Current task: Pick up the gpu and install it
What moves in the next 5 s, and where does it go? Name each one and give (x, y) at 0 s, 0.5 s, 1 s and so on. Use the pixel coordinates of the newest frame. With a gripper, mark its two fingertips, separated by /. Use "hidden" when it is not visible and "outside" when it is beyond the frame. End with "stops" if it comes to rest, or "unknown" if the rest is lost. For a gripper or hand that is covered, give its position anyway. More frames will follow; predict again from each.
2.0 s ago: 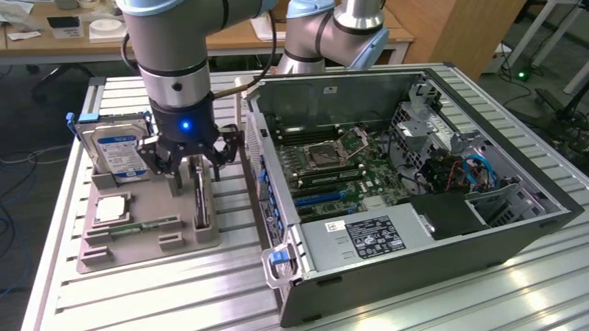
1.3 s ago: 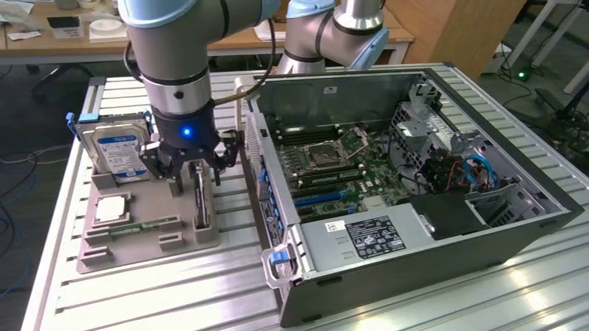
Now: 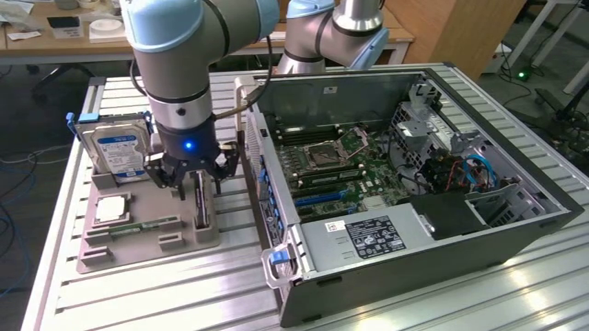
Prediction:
gripper: (216, 191)/(184, 196) (217, 194)/(185, 199) (217, 194)/(185, 199) (217, 194)/(185, 199) (212, 196)/(190, 199) (209, 196)/(193, 199) stops

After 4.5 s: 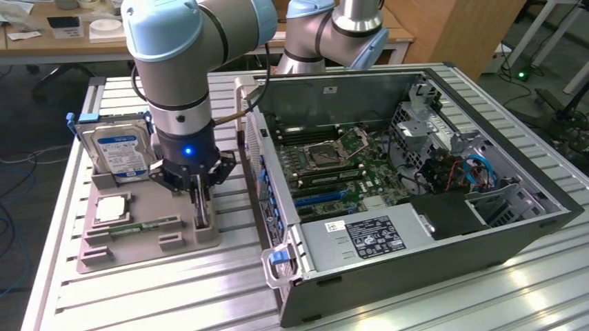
graphics card: (201, 200) (200, 199) (200, 198) (200, 197) (199, 193) (198, 187) (196, 181) (195, 173) (194, 166) (193, 159) (191, 152)
gripper: (206, 198)/(195, 199) (206, 198)/(195, 199) (206, 198)/(195, 199) (205, 196)/(195, 198) (205, 191)/(194, 193) (204, 186)/(192, 187) (203, 179)/(191, 181) (202, 172)/(190, 174) (200, 165)/(188, 167) (199, 159)/(187, 161) (198, 152)/(186, 154)

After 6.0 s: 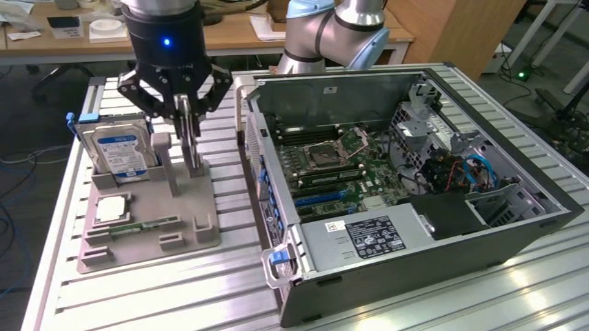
graphics card: (188, 131) (186, 124) (185, 116) (183, 109) (183, 103) (185, 99) (187, 95) (193, 94) (200, 94) (208, 93) (212, 93)
gripper: (195, 134)/(182, 135) (194, 126)/(180, 127) (193, 120)/(179, 121) (192, 114)/(178, 115) (191, 106)/(176, 107) (190, 101)/(175, 102) (195, 100)/(180, 102) (202, 100)/(187, 101) (207, 100)/(192, 101) (215, 99)/(201, 100) (219, 99)/(205, 100)

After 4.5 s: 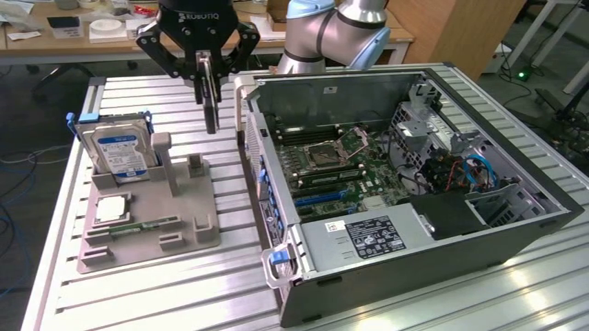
graphics card: (208, 93) (212, 93) (216, 92) (220, 92) (225, 92) (230, 91) (234, 91) (238, 91) (243, 90) (247, 90) (251, 90)
gripper: (215, 99)/(201, 100) (219, 99)/(205, 100) (223, 98)/(209, 100) (226, 98)/(212, 99) (231, 98)/(217, 99) (235, 98)/(221, 99) (239, 97)/(225, 98) (243, 97)/(229, 98) (246, 97)/(233, 98) (250, 96)/(236, 98) (254, 96)/(240, 97)

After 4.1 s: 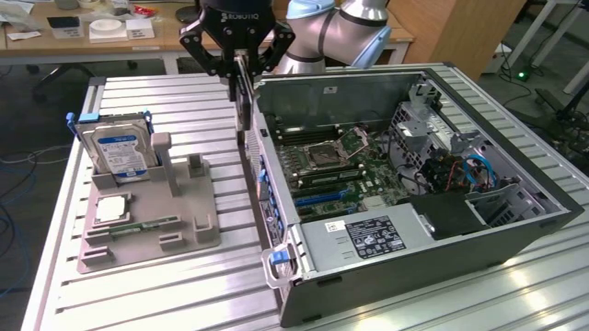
graphics card: (244, 90) (248, 90) (252, 90) (256, 90) (260, 90) (265, 90) (270, 90) (274, 89) (279, 89) (283, 89) (288, 89)
gripper: (247, 97)/(233, 98) (251, 96)/(237, 97) (254, 96)/(241, 97) (258, 96)/(245, 97) (262, 96)/(249, 97) (266, 95)/(253, 96) (270, 95)/(257, 96) (274, 95)/(261, 96) (278, 94)/(265, 95) (282, 94)/(270, 95) (287, 94)/(274, 95)

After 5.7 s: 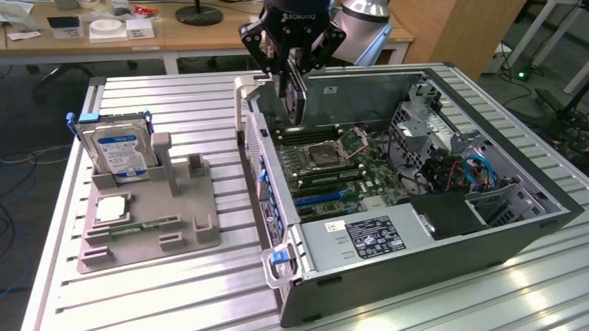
graphics card: (295, 90) (300, 90) (304, 90) (309, 90) (313, 90) (317, 90) (321, 90) (326, 90) (331, 89) (337, 89) (342, 89)
gripper: (293, 93)/(281, 94) (298, 93)/(285, 94) (302, 93)/(289, 94) (306, 92)/(293, 93) (309, 92)/(297, 93) (313, 92)/(301, 93) (317, 92)/(305, 93) (321, 91)/(309, 92) (326, 91)/(314, 92) (330, 91)/(319, 92) (336, 90)/(325, 91)

